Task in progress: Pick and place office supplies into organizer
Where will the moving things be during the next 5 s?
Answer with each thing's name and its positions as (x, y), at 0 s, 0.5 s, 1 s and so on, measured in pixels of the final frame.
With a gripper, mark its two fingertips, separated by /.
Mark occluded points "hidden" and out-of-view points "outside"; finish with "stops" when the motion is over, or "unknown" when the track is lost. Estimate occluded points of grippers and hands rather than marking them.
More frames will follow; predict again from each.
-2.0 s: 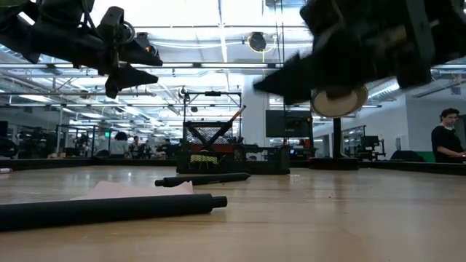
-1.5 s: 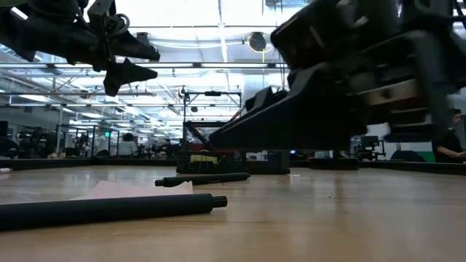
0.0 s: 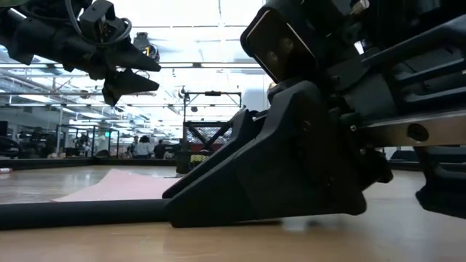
black pen: (102, 213) (102, 209) (102, 146) (129, 127) (155, 107) (162, 95) (160, 90) (159, 82) (159, 84) (160, 84) (163, 84)
robot's left gripper: (161, 86)/(161, 69) (161, 86)/(161, 68) (164, 78)/(163, 59) (156, 70)/(150, 43) (145, 78)/(143, 45) (153, 94)/(152, 60) (148, 93)/(146, 57) (137, 112)/(136, 78) (138, 109)/(137, 80) (139, 92)/(138, 86) (143, 90)/(143, 86)
robot's right gripper: (169, 237)/(169, 223) (170, 232)/(170, 230) (169, 150)/(169, 150) (221, 89)/(220, 89) (214, 89)/(212, 88) (199, 90)/(199, 89) (194, 87)/(194, 86) (189, 79)/(189, 78) (189, 81)/(189, 80) (189, 82)/(189, 81) (197, 68)/(197, 67)

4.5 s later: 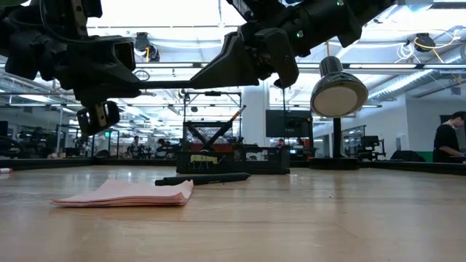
black pen: (160, 84) (163, 84) (168, 53) (175, 18) (179, 9) (180, 13) (181, 18) (182, 18) (182, 18) (183, 27) (186, 48)
robot's left gripper: (139, 92)/(138, 86) (143, 90)/(143, 86) (158, 60)/(157, 56) (166, 25)/(165, 22) (171, 14)/(170, 8) (171, 25)/(170, 20) (172, 26)/(171, 21) (173, 27)/(172, 22) (173, 27)/(172, 22) (175, 39)/(173, 26) (174, 76)/(171, 51)
robot's right gripper: (189, 82)/(189, 81) (197, 68)/(197, 67) (237, 19)/(235, 32) outside (260, 8)/(257, 34) (223, 2)/(224, 27) outside/(210, 24) (208, 2)/(208, 16) (208, 5)/(208, 8) (207, 10)/(208, 13) (206, 23)/(206, 26)

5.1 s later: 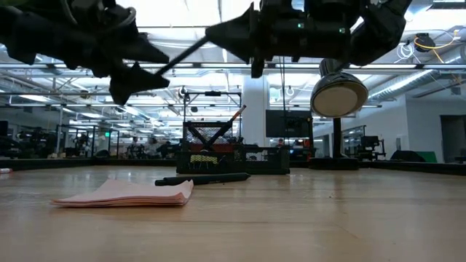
black pen: (186, 53) (203, 70) (213, 75) (215, 99) (217, 118) (220, 125) (222, 130) stops
robot's left gripper: (171, 82)/(169, 59) (153, 110)/(152, 91) (156, 106)/(154, 86) (156, 105)/(154, 86) (158, 102)/(156, 82) (157, 102)/(155, 82) (156, 102)/(153, 82) (154, 101)/(151, 80) (157, 94)/(152, 72) (170, 54)/(163, 27) (171, 54)/(164, 27)
robot's right gripper: (206, 31)/(206, 35) (217, 45)/(219, 47) (224, 54)/(225, 54) (225, 71)/(227, 72) (218, 108)/(220, 109) (204, 97)/(210, 99) (204, 68)/(205, 74) (241, 117)/(235, 119) (252, 138)/(244, 135) (240, 158)/(233, 154) (231, 186)/(223, 181)

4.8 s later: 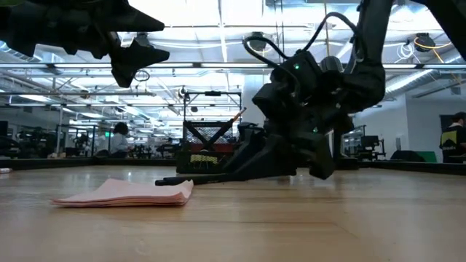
black pen: (203, 179) (194, 178) (190, 172) (183, 135) (181, 97) (181, 72) (182, 46) (182, 39) (181, 43) (181, 44) (184, 56)
robot's left gripper: (171, 54)/(163, 27) (171, 53)/(164, 26) (172, 49)/(165, 20) (174, 40)/(167, 9) (176, 27)/outside (173, 30)/(167, 0) (173, 38)/(169, 11) (172, 48)/(171, 23) (172, 43)/(172, 31) (172, 39)/(172, 33) (172, 37)/(172, 32)
robot's right gripper: (228, 180)/(221, 175) (236, 191)/(232, 189) (228, 180)/(226, 179) (216, 147)/(215, 147) (206, 98)/(205, 100) (205, 71)/(204, 72) (207, 52)/(207, 53) (207, 50)/(207, 52) (207, 54)/(206, 56) (207, 55)/(206, 57) (215, 79)/(216, 84)

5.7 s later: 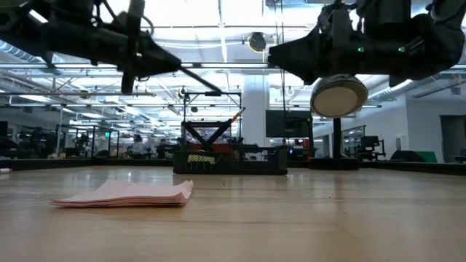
black pen: (188, 72) (191, 85) (191, 91) (199, 123) (198, 134) stops
robot's left gripper: (180, 64)/(181, 61) (186, 70)/(189, 67) (185, 80)/(187, 77) (196, 116)/(199, 113) (202, 114)/(209, 107) (204, 89)/(213, 70) (198, 18)/outside outside (184, 19)/outside (207, 26)/outside (199, 55)/(202, 39)
robot's right gripper: (267, 51)/(266, 59) (272, 46)/(270, 54) (272, 46)/(270, 54) (272, 46)/(270, 55) (272, 52)/(270, 61) (286, 34)/(278, 47) (331, 12)/(315, 32) (375, 1)/(347, 30) (357, 93)/(348, 113) (373, 58)/(375, 80) outside

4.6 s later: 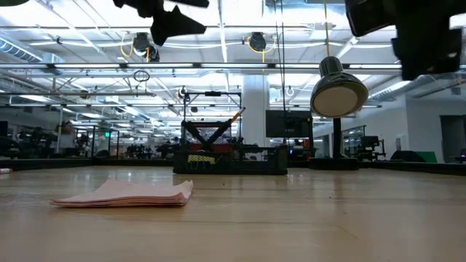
red-handled scissors: hidden hidden hidden hidden hidden (449, 188) (405, 157) (319, 86) (270, 52) hidden hidden
robot's left gripper: (206, 30)/(207, 5) (198, 58)/(202, 43) (198, 64)/(203, 50) (198, 63)/(203, 50) (198, 63)/(203, 49) (197, 65)/(202, 52) (193, 70)/(198, 58) (193, 70)/(198, 56) (202, 44)/(201, 28) (192, 51)/(194, 36) (203, 34)/(208, 25)
robot's right gripper: (394, 60)/(398, 78) outside outside outside outside outside (460, 194)/(461, 194) (322, 100)/(322, 101) (250, 15)/(250, 16) outside outside

